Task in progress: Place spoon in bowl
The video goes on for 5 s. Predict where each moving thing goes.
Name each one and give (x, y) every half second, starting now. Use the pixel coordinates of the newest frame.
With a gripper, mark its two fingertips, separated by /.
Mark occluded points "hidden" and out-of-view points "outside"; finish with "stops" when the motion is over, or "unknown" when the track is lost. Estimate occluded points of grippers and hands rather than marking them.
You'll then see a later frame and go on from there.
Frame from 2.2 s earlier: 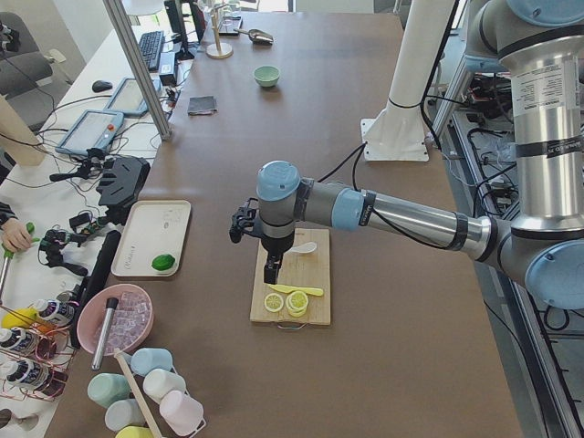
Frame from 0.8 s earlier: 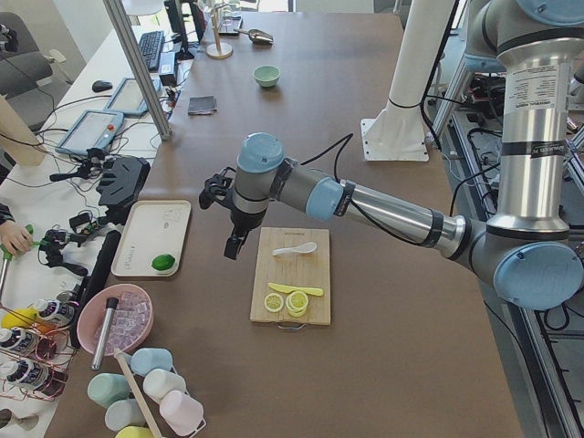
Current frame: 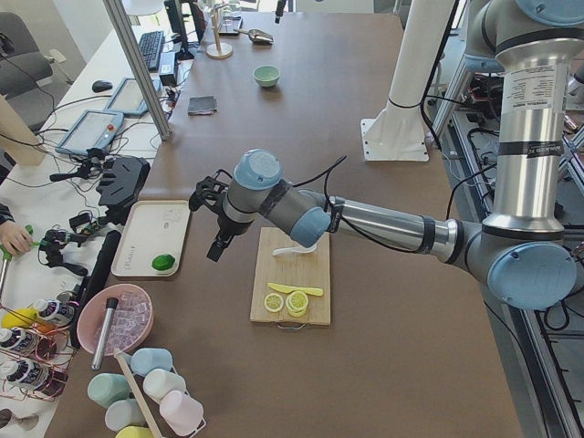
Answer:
green bowl: (266, 76) (266, 76) (266, 76) (266, 76) (266, 76) (266, 76) (268, 80) (276, 100) (284, 121) (288, 132) (288, 132)
robot's left gripper: (214, 257)/(231, 231) (215, 257)/(232, 232) (215, 258)/(231, 232) (215, 259)/(231, 233) (215, 259)/(232, 233) (216, 260)/(232, 234) (217, 259)/(233, 233) (217, 259)/(233, 233) (219, 254)/(235, 228) (225, 249)/(238, 222) (258, 252)/(262, 224)
robot's right gripper: (278, 25)/(281, 19) (269, 59)/(274, 53) (267, 62)/(271, 56) (268, 47)/(271, 41) (268, 59)/(273, 52) (268, 69)/(272, 63) (268, 77)/(272, 73) (268, 84)/(269, 84) (283, 114)/(284, 114) (283, 117)/(288, 113) (262, 67)/(268, 60)

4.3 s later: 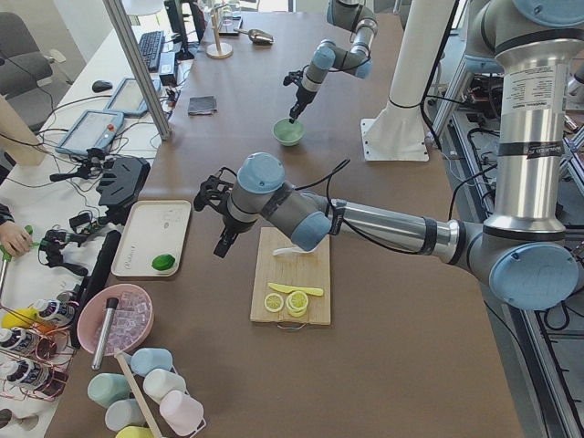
white spoon: (297, 249) (297, 249) (297, 249) (297, 249) (297, 249) (296, 247) (282, 200) (277, 161) (281, 145) (284, 137) hidden
robot's left gripper: (220, 251)/(236, 224) (240, 248)/(249, 220) (271, 259)/(273, 233) (281, 259)/(281, 238) (284, 259)/(284, 245) (283, 257)/(283, 248) (272, 217)/(272, 213) (272, 149)/(270, 146) (278, 132)/(277, 128) (282, 145)/(279, 127) (269, 183)/(272, 162)
robot's right gripper: (290, 122)/(291, 121) (268, 93)/(276, 86) (261, 39)/(265, 32) (272, 4)/outside outside outside outside outside outside outside outside

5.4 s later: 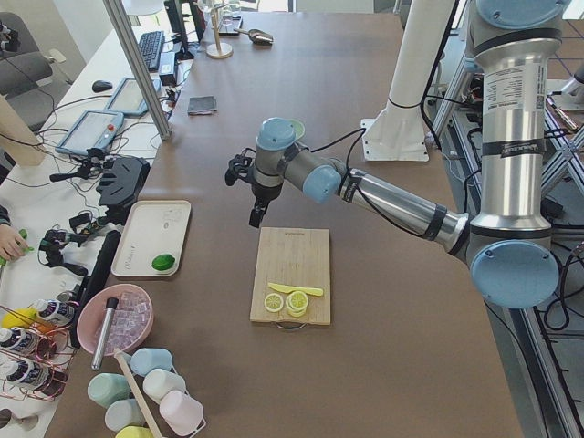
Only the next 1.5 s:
robot's left gripper: (256, 224)/(266, 201) (257, 289)/(273, 260) (273, 328)/(286, 295) (280, 330)/(292, 297)

